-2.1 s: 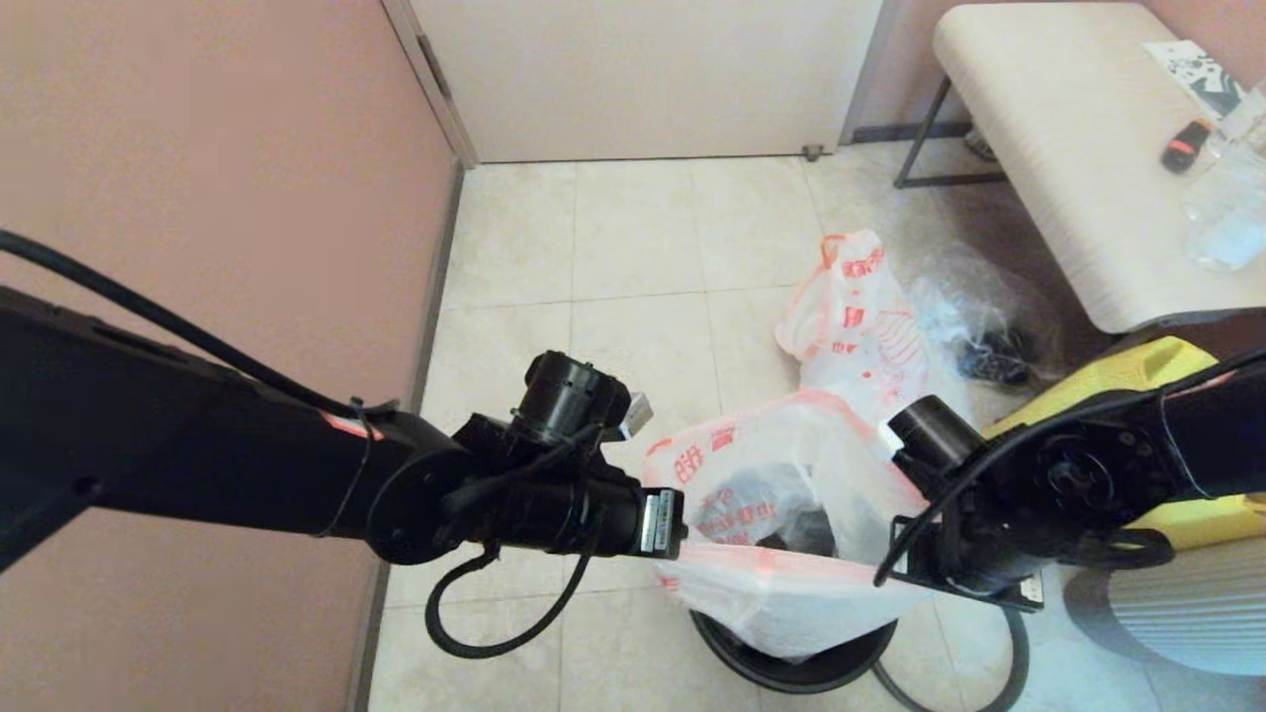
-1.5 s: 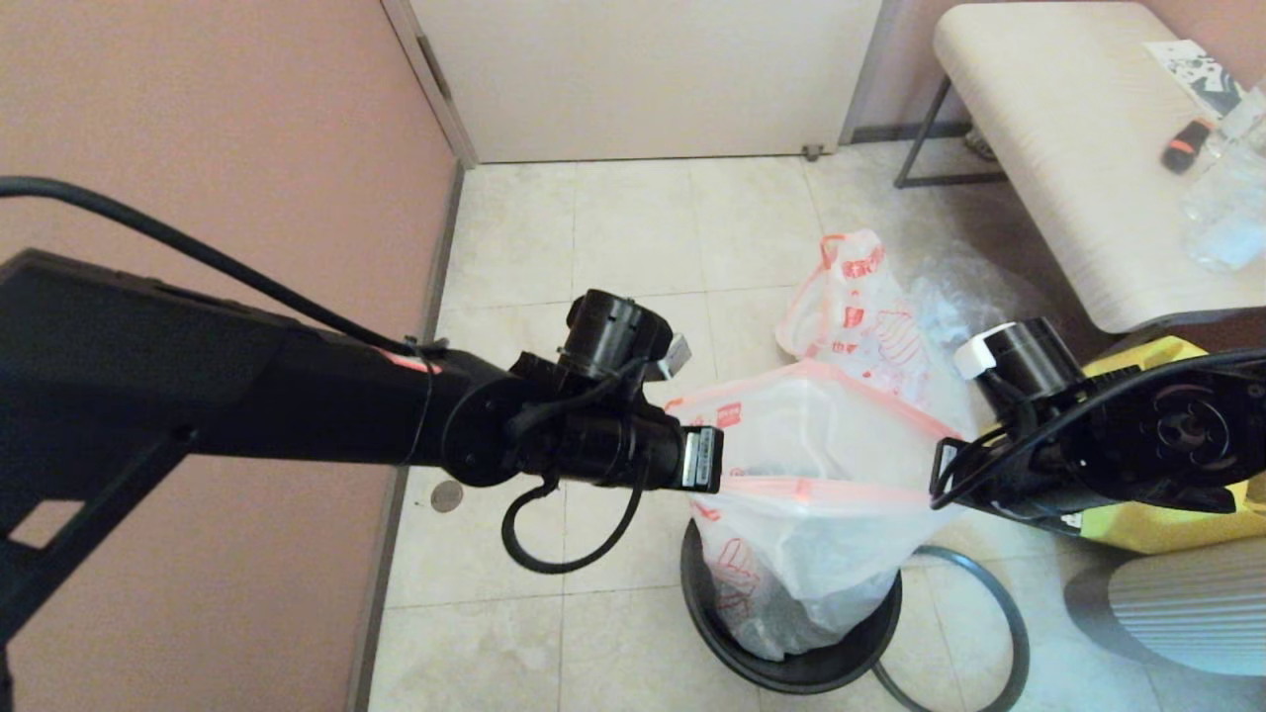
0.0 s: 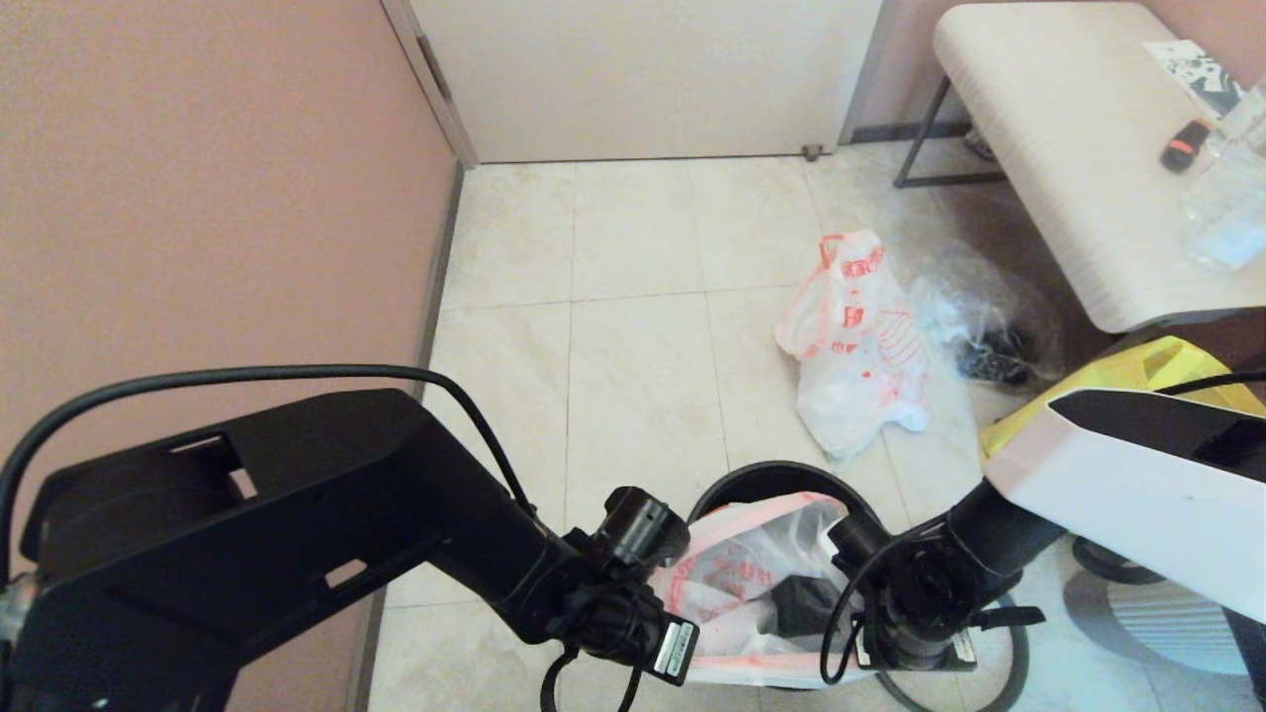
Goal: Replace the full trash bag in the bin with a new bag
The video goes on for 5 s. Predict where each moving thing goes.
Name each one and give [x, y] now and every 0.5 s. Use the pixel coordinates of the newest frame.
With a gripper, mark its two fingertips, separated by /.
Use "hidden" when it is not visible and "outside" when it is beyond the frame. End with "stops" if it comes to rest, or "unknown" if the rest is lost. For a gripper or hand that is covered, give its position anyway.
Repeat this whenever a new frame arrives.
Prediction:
white plastic bag with red print: [767, 593] [693, 552] [638, 510] [624, 501] [631, 507] [636, 498] [632, 505] [628, 507] [626, 501] [628, 499] [622, 488]
black round trash bin: [785, 576] [719, 528] [663, 490] [644, 477] stops
robot's left gripper: [659, 646]/[661, 647] [609, 619]/[610, 620] [541, 575]/[543, 575] [551, 558]/[552, 558] [557, 567]/[559, 568] [561, 558]/[562, 558] [544, 555]/[582, 562] [522, 547]/[585, 555] [519, 534]/[591, 532] [522, 556]/[595, 538] [508, 559]/[571, 524]
robot's right gripper: [921, 652]/[923, 652] [847, 582]/[848, 582] [768, 517]/[769, 517] [752, 536]/[754, 536] [768, 538]/[770, 538] [761, 515]/[763, 515] [744, 522]/[784, 517] [729, 525]/[799, 514] [738, 521]/[819, 510] [738, 529]/[822, 522] [742, 538]/[822, 530]

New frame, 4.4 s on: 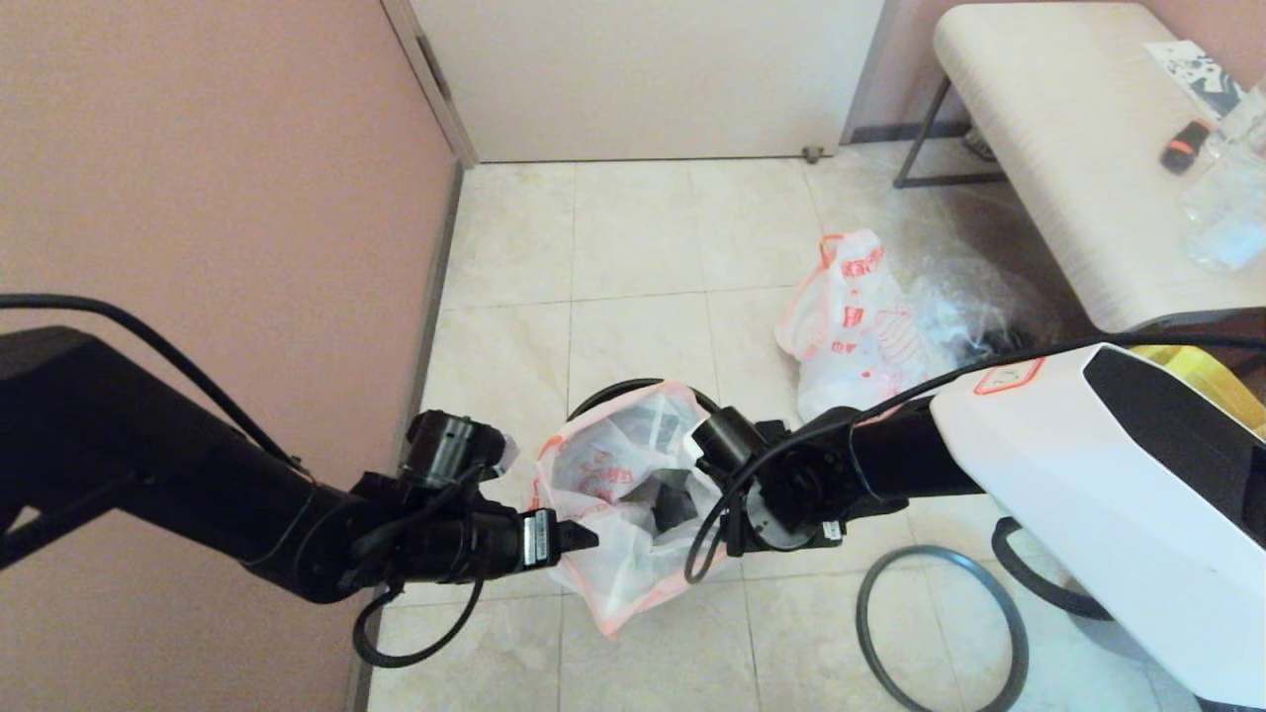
white plastic bag with red print: [629, 502] [623, 488] [619, 485] [616, 482] [612, 479] [610, 476] [611, 475] [614, 472] [619, 471] [621, 463] [614, 448]
black round trash bin: [643, 475] [643, 475] [643, 475] [642, 473] [641, 472] [641, 470] [639, 468] [639, 467] [638, 464] [632, 456] [623, 442]
robot's left gripper: [520, 555]/[595, 542] [513, 560]/[577, 529] [486, 553]/[534, 498] [501, 535]/[553, 476] [523, 506]/[589, 455] [539, 552]/[610, 511] [536, 566]/[609, 526] [544, 536]/[611, 496] [550, 529]/[606, 499] [573, 514]/[581, 510] [556, 487]/[564, 483]
robot's right gripper: [739, 527]/[823, 520] [739, 537]/[820, 529] [746, 534]/[826, 524] [739, 528]/[820, 518] [733, 525]/[814, 515] [729, 516]/[810, 507] [731, 511]/[811, 504] [730, 509]/[810, 502] [727, 500]/[807, 495] [723, 496]/[804, 491] [687, 479]/[765, 481]

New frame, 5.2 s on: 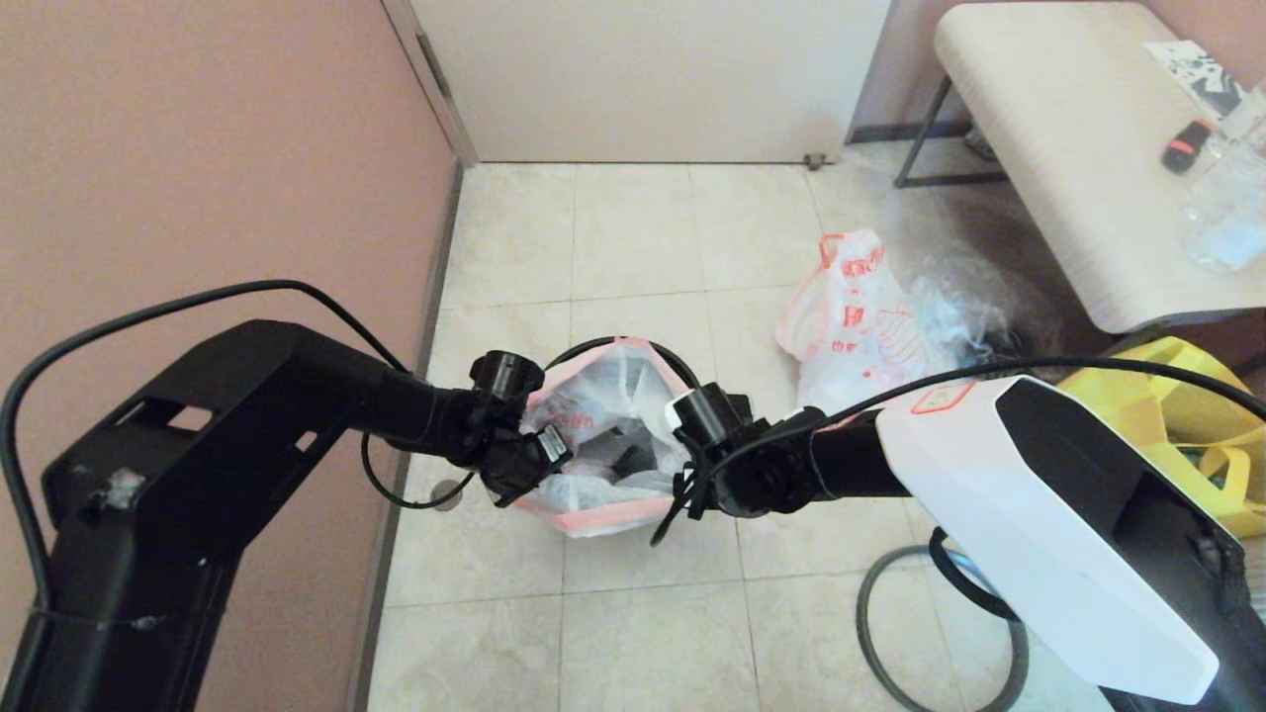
robot's right gripper: [686, 480]/[764, 483] [683, 477]/[762, 489] [681, 469]/[761, 481] [683, 470]/[763, 478] [665, 460]/[745, 475] [683, 440]/[757, 467] [665, 404]/[712, 419] [657, 408]/[658, 408] [670, 476]/[671, 476] [682, 495]/[684, 496] [689, 493]/[690, 494]

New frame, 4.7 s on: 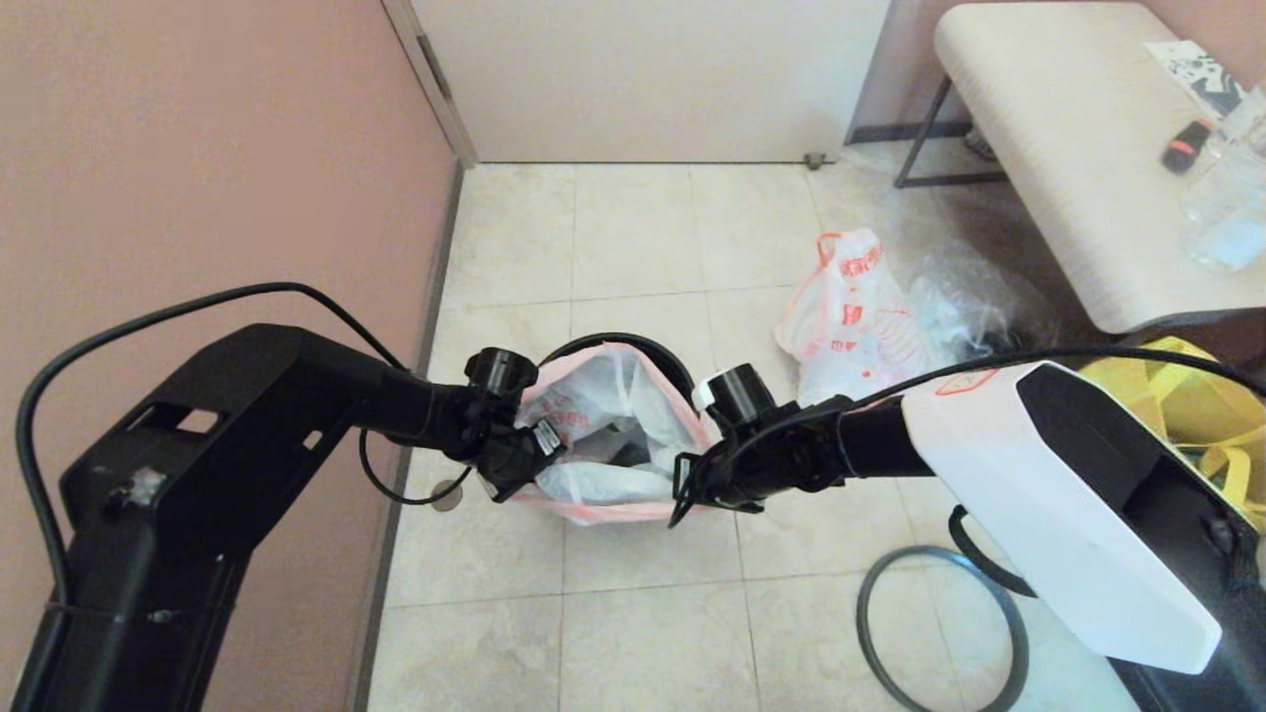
white plastic bag with red print: [613, 437] [621, 445] [631, 470] [649, 497] [668, 525] [677, 541] [675, 539] [671, 534] [669, 533] [668, 521] [667, 509]
black round trash bin: [615, 429] [623, 435] [637, 453] [654, 479] [671, 507] [682, 523] [679, 521] [675, 518] [672, 517] [670, 512] [669, 501]
robot's left gripper: [546, 477]/[553, 472] [553, 482]/[560, 477] [569, 496]/[577, 491] [582, 523]/[590, 520] [589, 545]/[597, 544] stops
robot's right gripper: [687, 491]/[688, 492] [698, 470]/[699, 470] [733, 451]/[734, 452] [749, 435]/[750, 435] [746, 415]/[747, 415] [740, 404]/[742, 404] [743, 460]/[745, 460] [732, 497]/[734, 498] [712, 494]/[714, 494] [708, 442]/[709, 443] [705, 403]/[706, 403]

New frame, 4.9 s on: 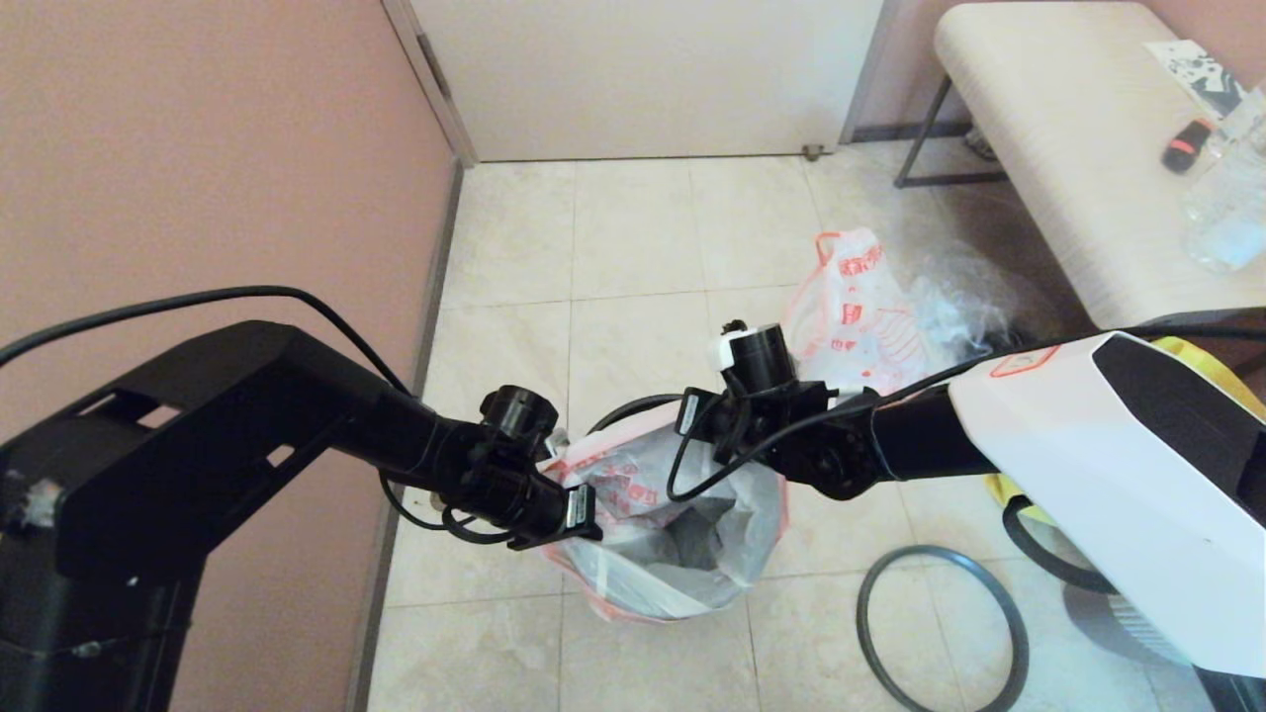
robot's left gripper: [591, 540]/[599, 539] [592, 542]/[600, 540] [591, 545]/[600, 544] [592, 542]/[600, 541] [592, 541]/[601, 539] [590, 516]/[598, 514] [589, 514]/[597, 512] [595, 519]/[604, 517] [601, 527]/[609, 525] [600, 531]/[609, 530] [606, 539]/[614, 538]
robot's right gripper: [702, 407]/[703, 408] [708, 384]/[709, 384] [698, 377]/[700, 378] [706, 383]/[708, 383] [726, 367]/[728, 367] [750, 396]/[751, 397] [746, 376]/[748, 376] [707, 367]/[708, 368] [674, 407]/[675, 407] [664, 413]/[665, 413] [659, 401]/[661, 402]

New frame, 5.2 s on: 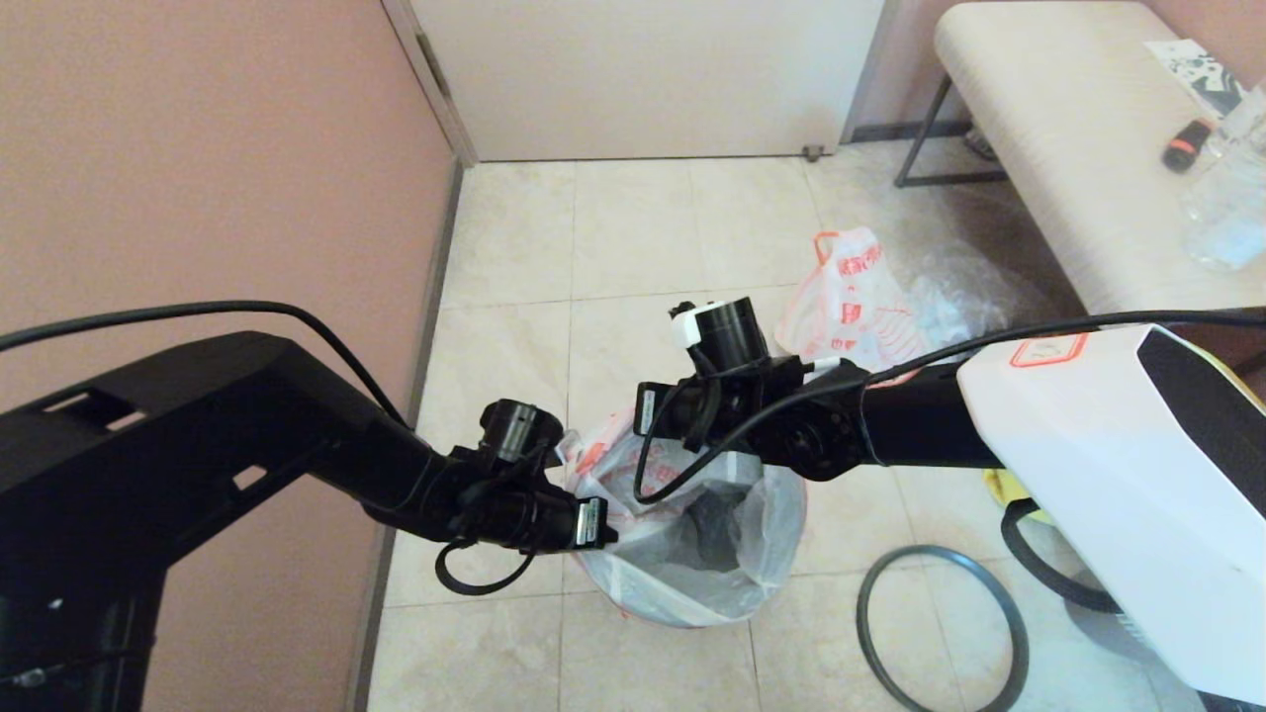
white plastic bag with red print: [684, 514] [693, 532] [694, 531] [691, 526] [688, 512] [685, 475] stops
black round trash bin: [688, 518] [695, 536] [696, 535] [693, 530] [690, 514] [688, 477] stops
robot's left gripper: [608, 540]/[616, 539] [608, 540]/[616, 540] [611, 527]/[618, 527] [606, 519]/[614, 520] [601, 507]/[609, 507] [583, 491]/[610, 487] [571, 478]/[628, 471] [548, 500]/[615, 495] [533, 490]/[608, 488] [496, 520]/[581, 519] [501, 536]/[582, 532]
robot's right gripper: [650, 403]/[652, 403] [639, 405]/[640, 405] [662, 392]/[663, 393] [708, 387]/[709, 387] [744, 382]/[746, 382] [813, 408]/[815, 409] [876, 424]/[878, 424] [867, 442]/[869, 442] [861, 449]/[862, 449] [849, 449]/[850, 449] [729, 410]/[731, 410]

